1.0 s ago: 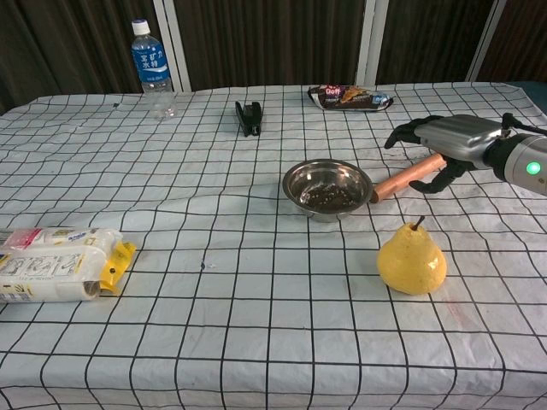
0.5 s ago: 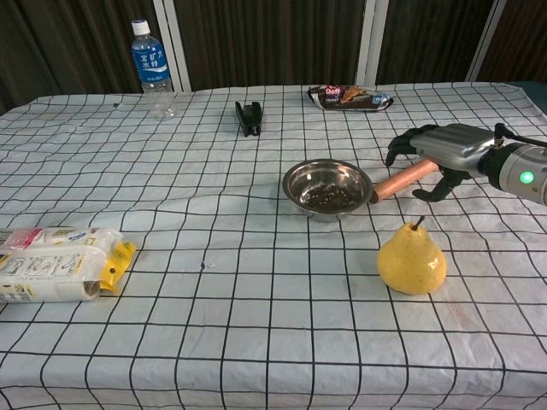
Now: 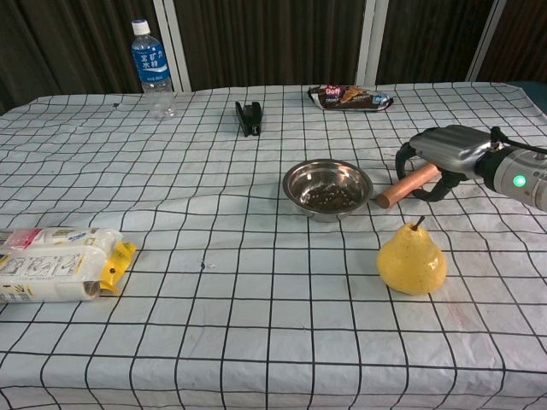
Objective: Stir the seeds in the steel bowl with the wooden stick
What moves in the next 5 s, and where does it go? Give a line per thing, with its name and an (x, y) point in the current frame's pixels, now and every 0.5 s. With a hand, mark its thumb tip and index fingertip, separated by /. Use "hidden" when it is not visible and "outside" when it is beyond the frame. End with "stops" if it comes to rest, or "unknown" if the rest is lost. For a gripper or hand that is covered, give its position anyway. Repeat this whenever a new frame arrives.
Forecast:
wooden stick: (430, 171) (435, 165) (443, 133) (465, 120) (483, 136) (479, 134) (475, 133) (473, 125) (473, 106) (376, 70) (314, 98)
five-fingered robot hand: (413, 191)/(402, 179) (410, 183)/(402, 169) (422, 123)/(421, 106) (456, 83)/(461, 79) (476, 86)/(482, 87) (480, 66)/(473, 69) (489, 44)/(468, 63) (478, 48)/(467, 72) (465, 52)/(471, 65) (353, 30)/(361, 35) (287, 77)/(294, 73)

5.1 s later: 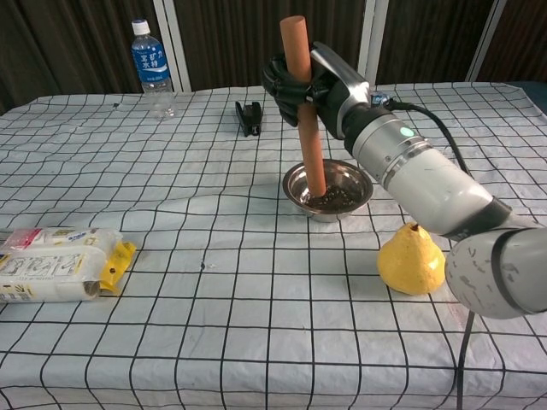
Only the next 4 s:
wooden stick: (305, 107) (314, 121) (321, 121) (326, 123) (342, 113) (426, 83) (486, 141) (491, 175) (477, 175)
five-fingered robot hand: (277, 90)/(285, 85) (286, 104)/(295, 97) (297, 100)/(306, 94) (304, 100)/(313, 95) (319, 95)/(326, 88) (381, 86)/(386, 73) (441, 158)/(441, 145) (456, 189)/(443, 150) (488, 172)/(501, 122)

